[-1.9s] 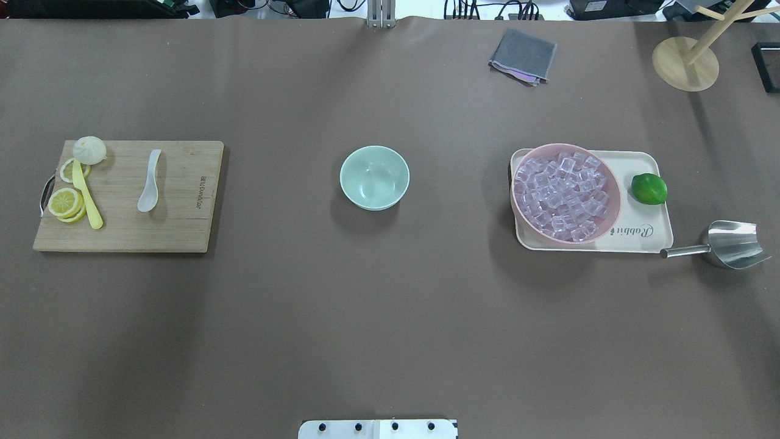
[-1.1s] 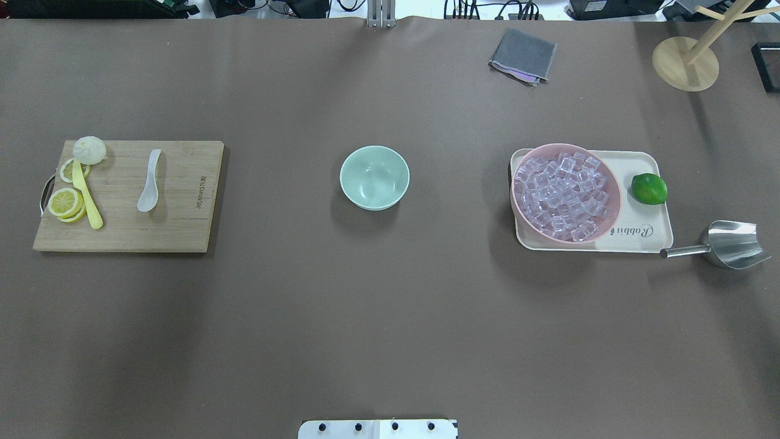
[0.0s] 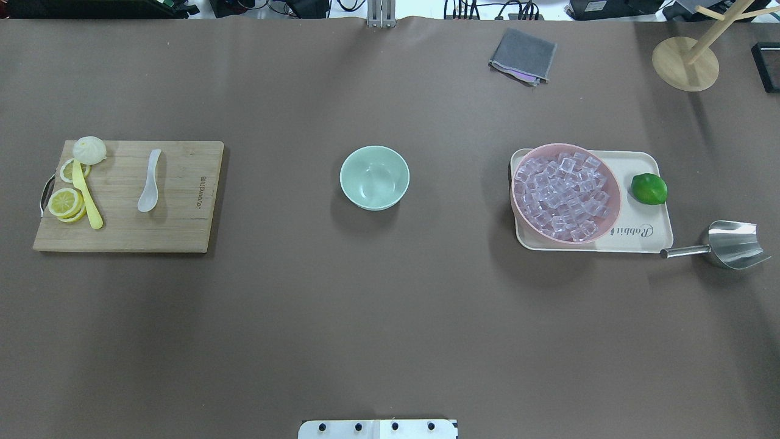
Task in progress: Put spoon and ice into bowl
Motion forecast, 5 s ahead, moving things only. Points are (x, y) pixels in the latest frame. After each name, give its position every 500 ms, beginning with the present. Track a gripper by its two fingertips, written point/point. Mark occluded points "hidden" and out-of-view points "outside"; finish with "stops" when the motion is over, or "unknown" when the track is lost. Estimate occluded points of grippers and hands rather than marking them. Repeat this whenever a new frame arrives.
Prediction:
white ceramic spoon: (150, 183) (150, 183) (150, 183) (150, 183) (150, 183) (149, 183) (145, 185) (157, 180) (199, 168) (274, 166) (331, 173)
robot's left gripper: outside (6, 133)/(34, 153) (72, 144)/(109, 154) (111, 148)/(153, 155) (126, 150)/(167, 158) (137, 158)/(170, 164) (152, 162)/(163, 164) (161, 157)/(169, 159) (197, 143)/(204, 141) (272, 138)/(279, 133) (320, 145)/(326, 140)
robot's right gripper: outside outside (689, 179)/(735, 170) (637, 182)/(688, 176) (608, 174)/(662, 170) (601, 178)/(655, 173) (599, 178)/(653, 172) (600, 178)/(653, 173) (577, 171)/(629, 165) (553, 153)/(601, 151) (555, 134)/(602, 136)

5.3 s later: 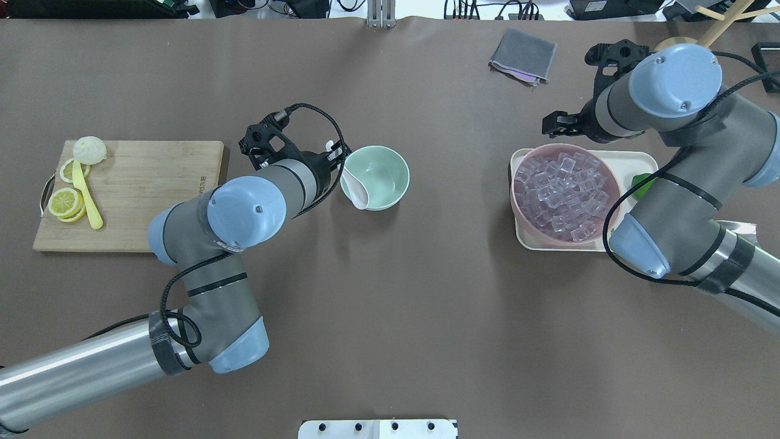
clear ice cube: (551, 166) (551, 166) (551, 166) (551, 166) (550, 163) (550, 163) (549, 162) (549, 160) (548, 160) (547, 159) (510, 161)
robot's left gripper: (335, 158)/(341, 153) (346, 166)/(354, 160) (334, 183)/(372, 164) (291, 179)/(333, 166) (282, 177)/(324, 165) (281, 177)/(323, 165) (280, 178)/(322, 165) (280, 178)/(322, 166) (280, 179)/(322, 166) (280, 179)/(322, 167) (258, 164)/(302, 157)
robot's right gripper: (554, 132)/(601, 134) (555, 132)/(601, 136) (556, 134)/(600, 140) (559, 145)/(589, 150) (566, 154)/(589, 157) (564, 154)/(589, 158) (567, 159)/(590, 163) (566, 161)/(587, 165) (567, 163)/(586, 166) (571, 165)/(583, 168) (548, 158)/(560, 160)

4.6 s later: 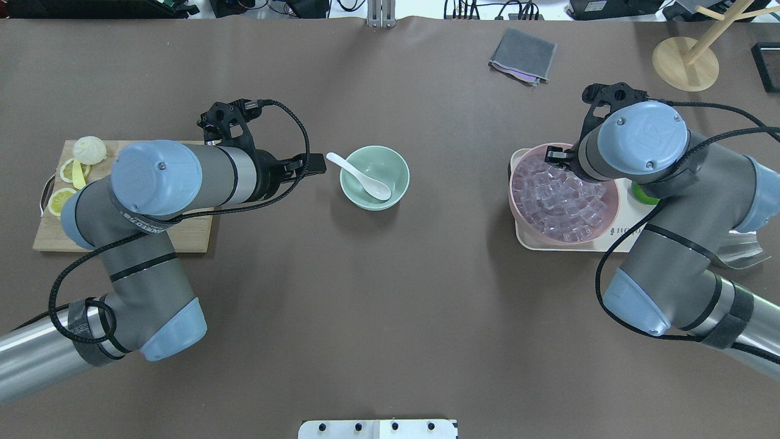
clear ice cube: (546, 159) (499, 162) (453, 165) (419, 167) hidden hidden (386, 195) stops
robot's left gripper: (281, 179)/(323, 166) (240, 156)/(285, 152) (116, 111)/(162, 125) outside/(35, 114) outside outside outside outside outside outside outside
robot's right gripper: (570, 165)/(581, 167) (537, 155)/(549, 157) (487, 153)/(499, 155) (431, 172)/(442, 173) (386, 174)/(397, 176) (362, 178)/(387, 184) (372, 162)/(419, 175) (491, 126)/(541, 131) (672, 122)/(722, 113) outside outside

